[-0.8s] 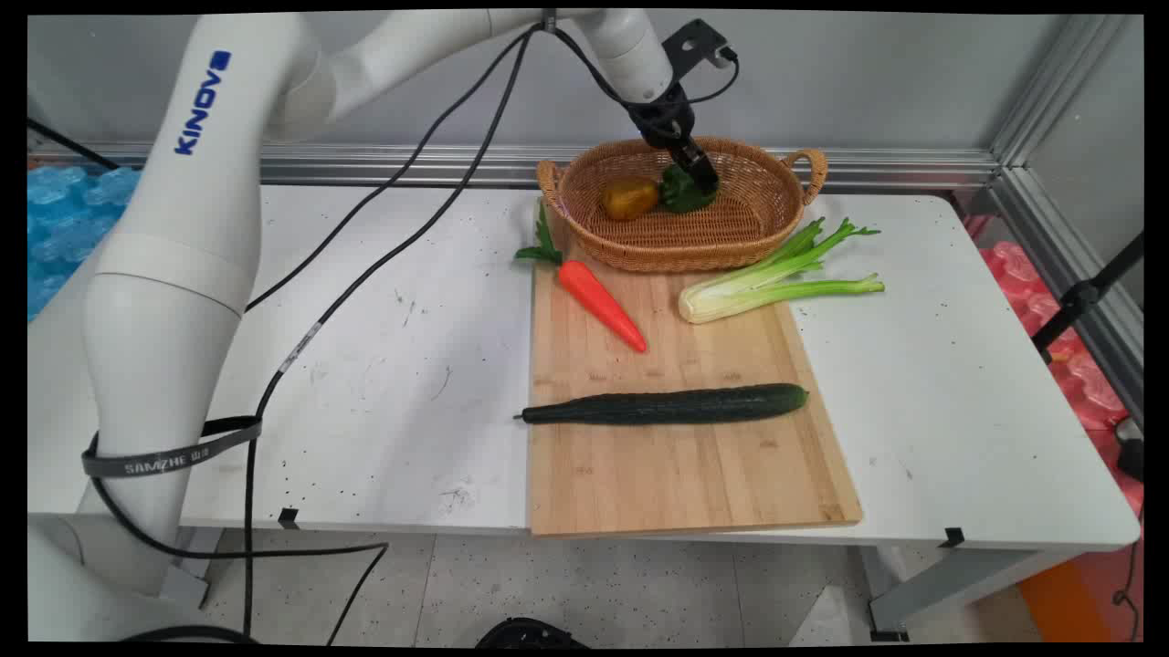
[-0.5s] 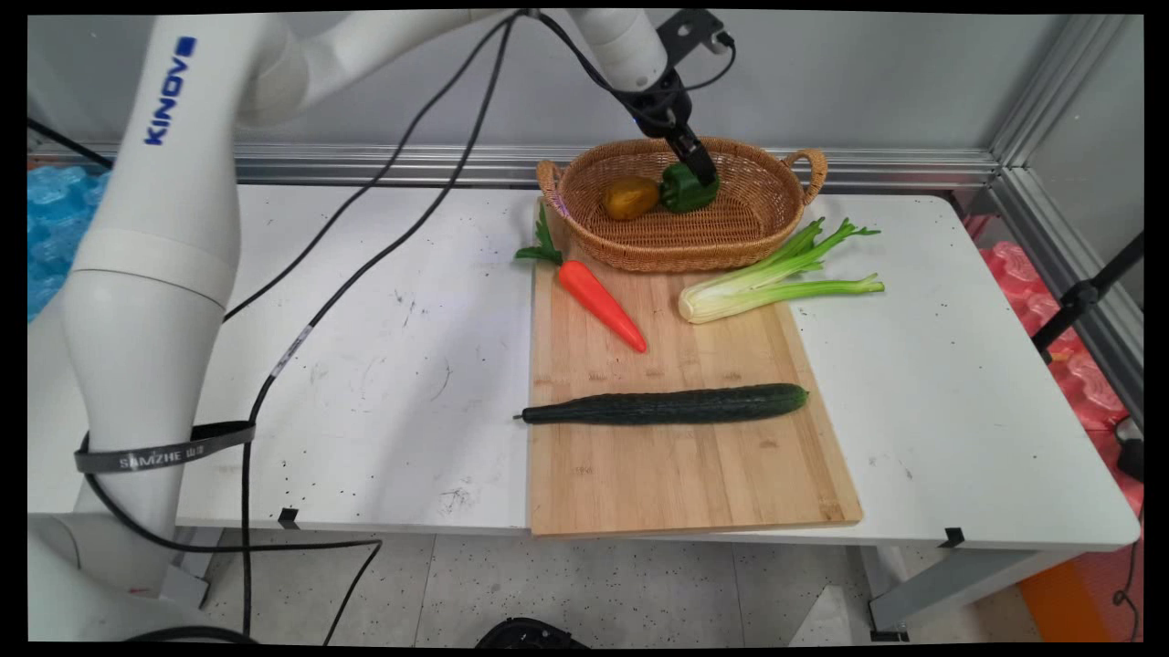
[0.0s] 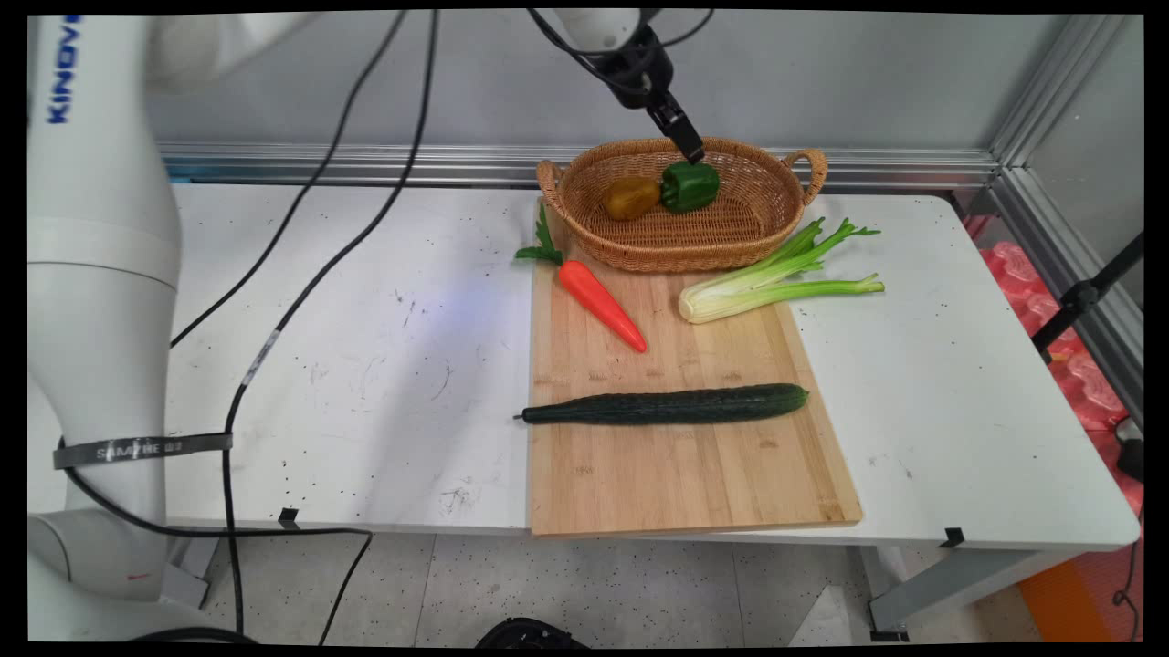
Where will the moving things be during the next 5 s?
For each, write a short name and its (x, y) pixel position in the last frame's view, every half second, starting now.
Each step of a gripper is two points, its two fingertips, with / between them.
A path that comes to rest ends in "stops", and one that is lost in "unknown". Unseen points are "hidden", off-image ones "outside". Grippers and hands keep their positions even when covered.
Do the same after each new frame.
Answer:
long dark green cucumber: (672, 405) (672, 405) (672, 405) (672, 405) (672, 405) (672, 405) (672, 405) (672, 405) (671, 403) (664, 385) (658, 342)
black robot gripper: (698, 159)/(685, 135) (668, 163)/(658, 136) (632, 183)/(626, 149) (597, 219)/(595, 171) (594, 268)/(590, 204) (619, 329)/(612, 264) (643, 383)/(636, 320) (656, 415)/(652, 359) (663, 427)/(659, 385) (648, 403)/(652, 375) (639, 360)/(646, 336)

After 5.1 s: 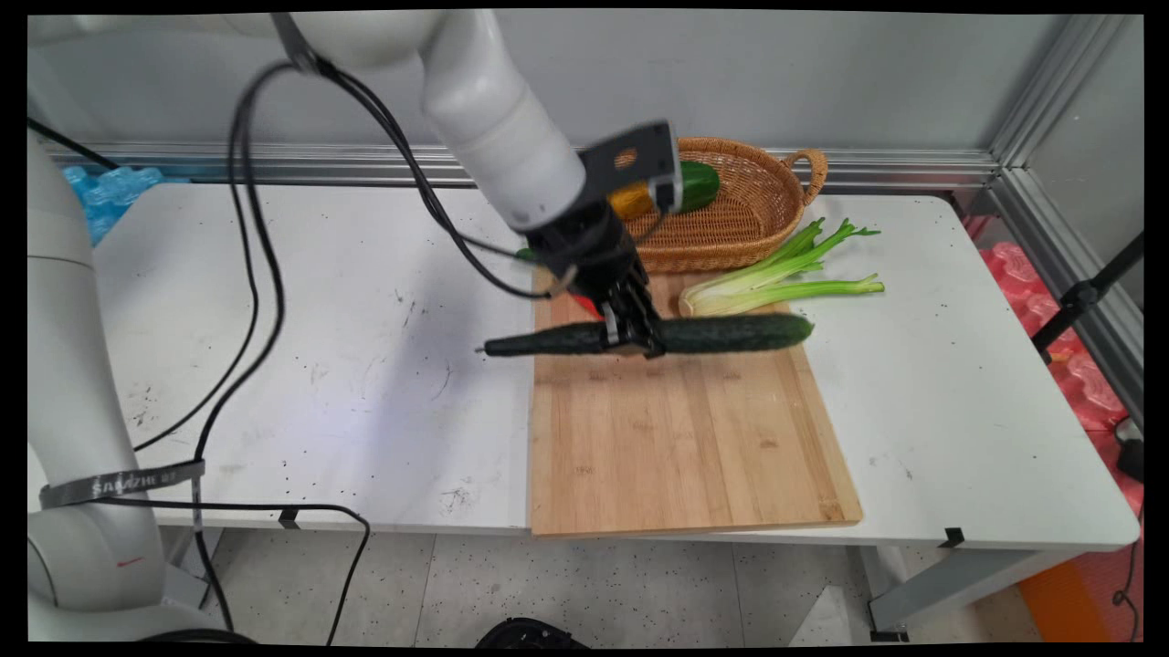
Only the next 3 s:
long dark green cucumber: (658, 336) (642, 255) (627, 185) (631, 151) (642, 148) (652, 171) (663, 193)
black robot gripper: (637, 354)/(645, 330) (629, 272)/(633, 250) (623, 197)/(622, 178) (634, 161)/(631, 143) (650, 157)/(646, 139) (662, 181)/(658, 161) (675, 204)/(671, 184)

